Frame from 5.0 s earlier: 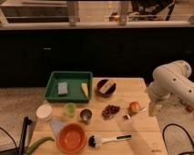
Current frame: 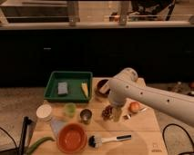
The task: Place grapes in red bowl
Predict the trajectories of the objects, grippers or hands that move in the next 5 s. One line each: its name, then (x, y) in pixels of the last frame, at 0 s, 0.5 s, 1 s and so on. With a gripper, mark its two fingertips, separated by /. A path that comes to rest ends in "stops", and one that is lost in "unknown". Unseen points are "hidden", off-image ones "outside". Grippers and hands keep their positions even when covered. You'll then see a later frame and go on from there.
robot's right gripper: (115, 119)/(108, 99) (114, 119)/(107, 99) (113, 120)/(106, 100) (113, 120)/(106, 100) (116, 116)/(107, 97) (117, 117)/(106, 98) (116, 116)/(106, 99) (116, 116)/(106, 99) (115, 115)/(107, 102) (114, 112)/(111, 107) (113, 110)/(112, 109)

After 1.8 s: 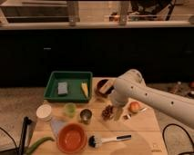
robot's right gripper: (115, 118)/(108, 98) (117, 116)/(107, 97) (116, 117)/(106, 99) (116, 116)/(107, 98) (116, 116)/(106, 100) (114, 113)/(110, 105) (113, 110)/(112, 109) stops

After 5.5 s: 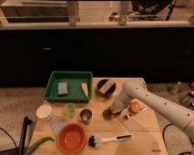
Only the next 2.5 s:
robot's right gripper: (114, 114)/(110, 106) (117, 118)/(108, 101) (118, 117)/(108, 101) (118, 117)/(109, 100) (116, 113)/(111, 105) (114, 109)/(113, 108)

